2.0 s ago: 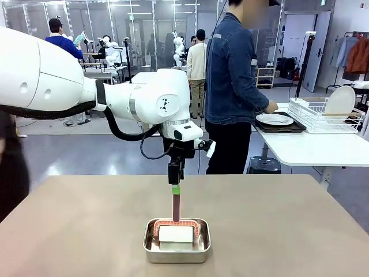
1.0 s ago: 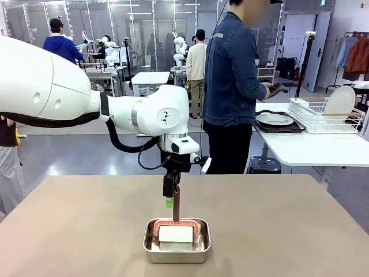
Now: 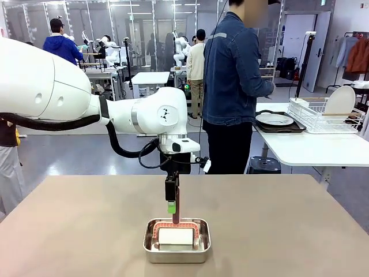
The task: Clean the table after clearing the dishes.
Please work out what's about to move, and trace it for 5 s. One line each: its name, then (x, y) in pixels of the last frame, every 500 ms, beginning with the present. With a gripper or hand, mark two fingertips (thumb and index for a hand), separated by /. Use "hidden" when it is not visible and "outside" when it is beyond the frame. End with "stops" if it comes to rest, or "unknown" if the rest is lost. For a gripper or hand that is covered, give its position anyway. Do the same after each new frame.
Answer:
pink lint roller: (176, 225) (174, 220) (172, 214) (154, 196) (131, 194) (133, 194) (132, 201) (130, 208) (116, 208) (90, 208) (51, 208)
dark gray cloth: (267, 91) (263, 92) (260, 93) hidden (271, 97) (278, 89) (273, 86) (274, 87) (271, 89) (266, 92) (260, 94)
silver cutlery piece: (275, 122) (275, 122) (275, 122) (275, 122) (272, 113) (278, 87) (276, 86) (275, 86) (288, 83) (297, 89) (300, 100)
human hand on the left: (274, 84)/(274, 88) (289, 85)/(290, 90) (305, 85)/(305, 91) (291, 109)/(287, 115) (281, 106)/(277, 113) (276, 89)/(275, 95) (275, 87)/(275, 92) (274, 86)/(274, 91) (286, 85)/(286, 89) (300, 87)/(297, 93) (308, 96)/(304, 102)
robot's left gripper: (173, 212)/(175, 207) (175, 211)/(175, 211) (172, 211)/(173, 209) (147, 180)/(147, 180) (122, 183)/(119, 185) (124, 186)/(122, 188) (124, 188)/(121, 190) (122, 199)/(119, 202) (114, 202)/(111, 205) (75, 202)/(72, 205) (39, 202)/(35, 204)

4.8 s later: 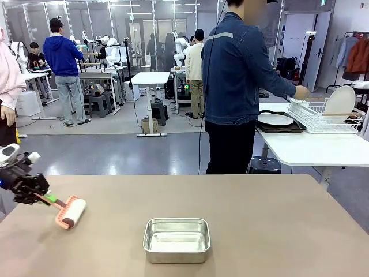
pink lint roller: (65, 208) (35, 204) (25, 191) (25, 189) (28, 188) (48, 184) (96, 194) (144, 204) (173, 212) (174, 218) (175, 222)
white plate: (274, 119) (274, 119) (274, 119) (273, 117) (274, 113) (277, 108) (277, 106) (278, 104) (288, 101) (313, 95) (334, 92)
dark gray cloth: (261, 92) (259, 96) hidden (269, 97) (272, 106) (274, 105) (276, 101) (278, 97) (276, 95) (268, 99) (261, 102)
human hand on the left: (308, 93)/(304, 100) (304, 103)/(301, 108) (287, 119)/(285, 124) (284, 115)/(282, 121) (279, 110)/(276, 115) (280, 105)/(277, 110) (278, 103)/(276, 108) (277, 101)/(275, 107) (288, 96)/(286, 102) (318, 86)/(316, 92) (341, 80)/(338, 86)
robot's left gripper: (52, 202)/(49, 205) (21, 200)/(17, 202) (8, 180)/(4, 182) (11, 184)/(8, 186) (11, 182)/(7, 184) (38, 168)/(35, 169) (105, 166)/(105, 163) (154, 193)/(156, 189) (179, 201)/(179, 197) (178, 209)/(177, 205) (174, 214)/(174, 205)

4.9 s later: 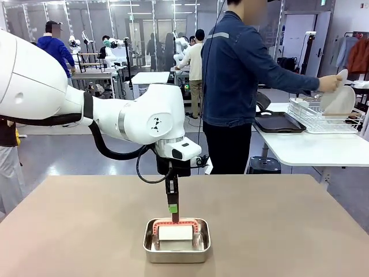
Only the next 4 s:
white plate: (334, 91) (334, 97) (334, 103) stops
dark gray cloth: (261, 102) (259, 105) (258, 109) stops
human hand on the left: (342, 78)/(340, 84) (336, 89)/(334, 95) (331, 99)/(327, 106) (246, 138)/(241, 145) (253, 135)/(248, 142) (252, 134)/(246, 140) (231, 139)/(226, 145) (202, 149)/(198, 153) (173, 158)/(169, 160)
human hand on the right: outside outside outside (253, 111)/(259, 108) outside outside outside outside (217, 165)/(219, 168)
robot's left gripper: (174, 212)/(174, 206) (171, 211)/(171, 194) (172, 206)/(172, 190) (172, 207)/(172, 191) (163, 183)/(159, 172) (89, 143)/(84, 147) outside outside outside

